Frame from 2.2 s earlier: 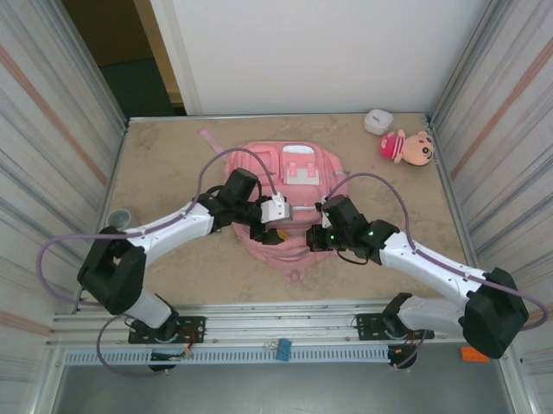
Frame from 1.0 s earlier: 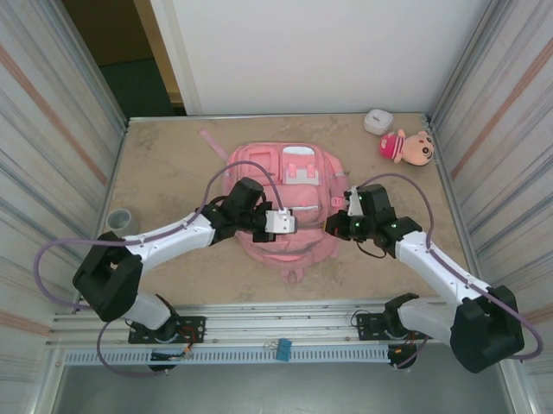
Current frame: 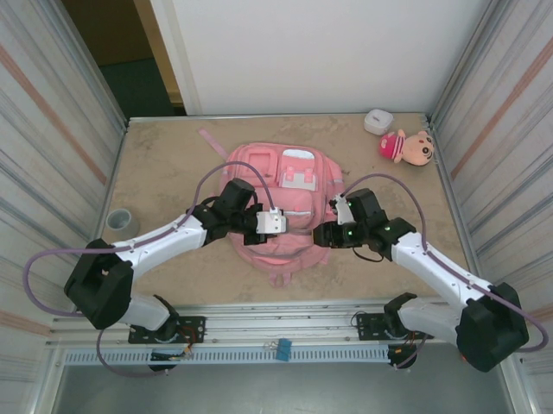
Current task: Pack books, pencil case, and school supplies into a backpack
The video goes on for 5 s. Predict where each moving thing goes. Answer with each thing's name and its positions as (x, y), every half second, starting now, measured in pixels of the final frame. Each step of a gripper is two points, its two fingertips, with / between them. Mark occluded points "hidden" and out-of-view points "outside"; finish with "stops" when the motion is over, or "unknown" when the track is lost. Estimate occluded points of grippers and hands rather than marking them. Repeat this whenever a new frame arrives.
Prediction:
robot's left gripper: (281, 228)/(281, 229) (281, 224)/(281, 230) (295, 211)/(297, 230) (301, 219)/(302, 226) (299, 224)/(300, 224) (294, 227)/(294, 227) (285, 208)/(289, 232) (240, 194)/(258, 203) (242, 210)/(260, 214) (254, 198)/(265, 219) (266, 211)/(266, 237)
robot's right gripper: (313, 236)/(322, 236) (315, 236)/(315, 236) (314, 227)/(314, 227) (316, 224)/(317, 224) (335, 215)/(335, 215) (337, 204)/(337, 204) (345, 191)/(354, 195) (312, 206)/(323, 206) (310, 215)/(321, 217) (326, 199)/(338, 198) (340, 206)/(354, 203)

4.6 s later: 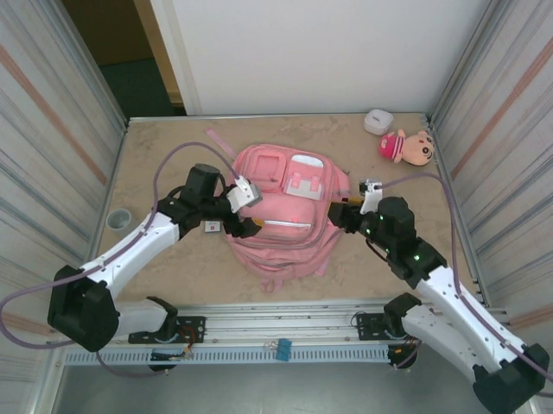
robot's left gripper: (256, 200)/(264, 223) (266, 212)/(265, 237) (267, 224)/(267, 224) (266, 218)/(266, 218) (264, 216)/(264, 216) (264, 215)/(264, 215) (264, 215)/(264, 215) (265, 214)/(265, 214) (266, 212)/(266, 212) (266, 209)/(266, 209) (270, 209)/(270, 209)
robot's right gripper: (331, 201)/(343, 199) (341, 206)/(354, 204) (338, 207)/(351, 204) (324, 216)/(338, 208) (316, 219)/(325, 207) (310, 221)/(314, 211) (317, 224)/(322, 213) (309, 225)/(314, 215) (315, 218)/(315, 218) (295, 233)/(298, 230) (303, 230)/(304, 230)

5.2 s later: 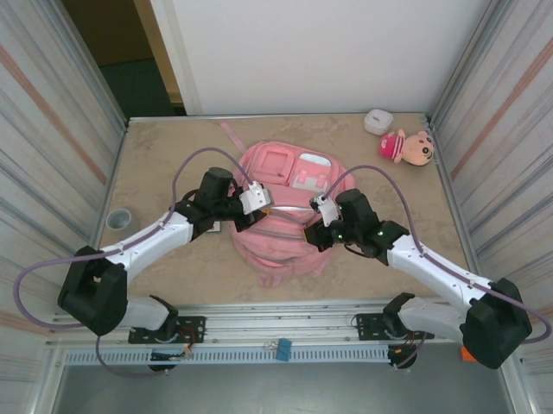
robot's left gripper: (270, 209)/(270, 209) (273, 212)/(273, 212) (284, 216)/(284, 216) (283, 216)/(283, 216) (282, 215)/(282, 215) (281, 213)/(286, 223) (280, 225)/(288, 232) (289, 228)/(289, 228) (263, 222)/(263, 222) stops
robot's right gripper: (303, 231)/(304, 230) (284, 233)/(285, 232) (293, 222)/(306, 210) (308, 222)/(317, 204) (312, 218)/(315, 210) (307, 214)/(307, 214) (302, 214)/(302, 214) (303, 214)/(303, 213) (311, 209)/(311, 208) (289, 224)/(296, 206) (278, 211)/(283, 200)

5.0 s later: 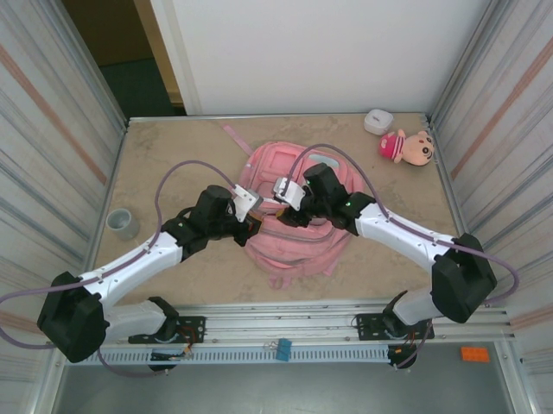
pink backpack: (299, 208) (301, 211) (302, 213) (302, 213) (306, 214) (307, 222) stops
robot's left gripper: (263, 222)/(263, 222) (250, 212)/(250, 212) (253, 216)/(253, 216) (252, 214)/(252, 214) (258, 207)/(258, 207) (249, 191)/(262, 205) (258, 202)/(272, 217) (256, 205)/(270, 218) (249, 200)/(265, 214) (206, 208)/(229, 206) (198, 222)/(223, 221)
robot's right gripper: (278, 211)/(284, 199) (292, 205)/(292, 204) (275, 223)/(281, 203) (272, 212)/(273, 211) (284, 214)/(284, 212) (286, 219)/(286, 217) (288, 218)/(288, 216) (292, 212)/(293, 211) (291, 210)/(291, 208) (287, 214)/(287, 212) (283, 219)/(286, 203)

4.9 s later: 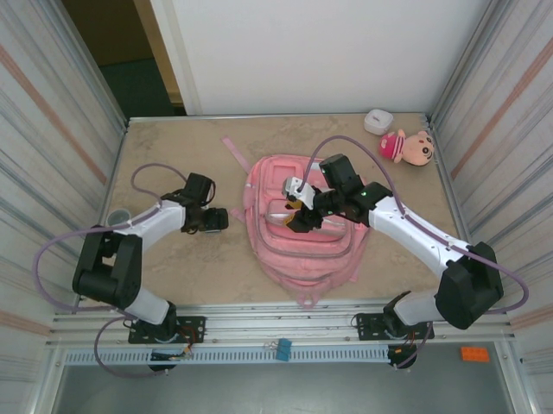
small white printed box: (213, 223) (213, 223) (228, 212) (243, 201) (258, 194) (267, 206) (272, 206) (302, 197) (332, 195) (343, 199) (350, 208)
robot's left gripper: (198, 223)/(223, 221) (202, 223)/(225, 222) (207, 221)/(223, 221) (212, 203)/(227, 203) (252, 194)/(261, 209) (262, 200)/(267, 218) (264, 202)/(268, 219) (272, 205)/(276, 231) (289, 227)/(287, 252) (291, 235)/(291, 239) (286, 210)/(286, 212)
robot's right gripper: (284, 220)/(287, 206) (282, 214)/(286, 202) (284, 233)/(288, 227) (289, 208)/(296, 201) (291, 191)/(301, 192) (273, 201)/(283, 203) (274, 203)/(276, 203) (316, 190)/(318, 191) (345, 193)/(347, 194) (354, 196)/(355, 197) (365, 208)/(366, 210)

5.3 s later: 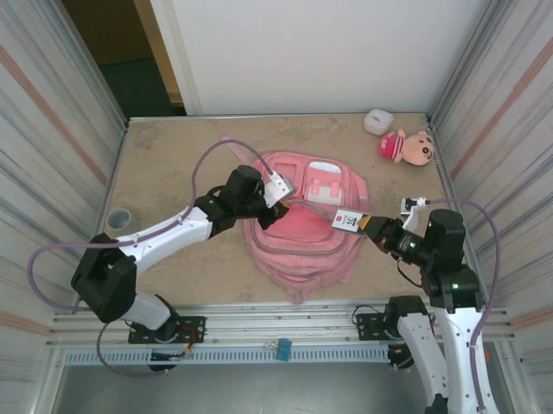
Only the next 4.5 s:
small white printed box: (348, 221) (318, 231) (299, 220) (299, 215) (302, 217) stops
robot's left gripper: (289, 204)/(290, 205) (292, 202)/(293, 203) (295, 203)/(296, 205) (297, 204)/(297, 205) (295, 206)/(296, 208) (296, 208)/(297, 210) (261, 194)/(269, 209) (256, 211)/(257, 231) (268, 216)/(265, 232) (265, 227)/(265, 228)
robot's right gripper: (361, 220)/(362, 222) (328, 228)/(330, 230) (309, 218)/(311, 220) (308, 212)/(311, 216) (321, 211)/(336, 217) (305, 220)/(318, 204) (316, 210)/(316, 209) stops

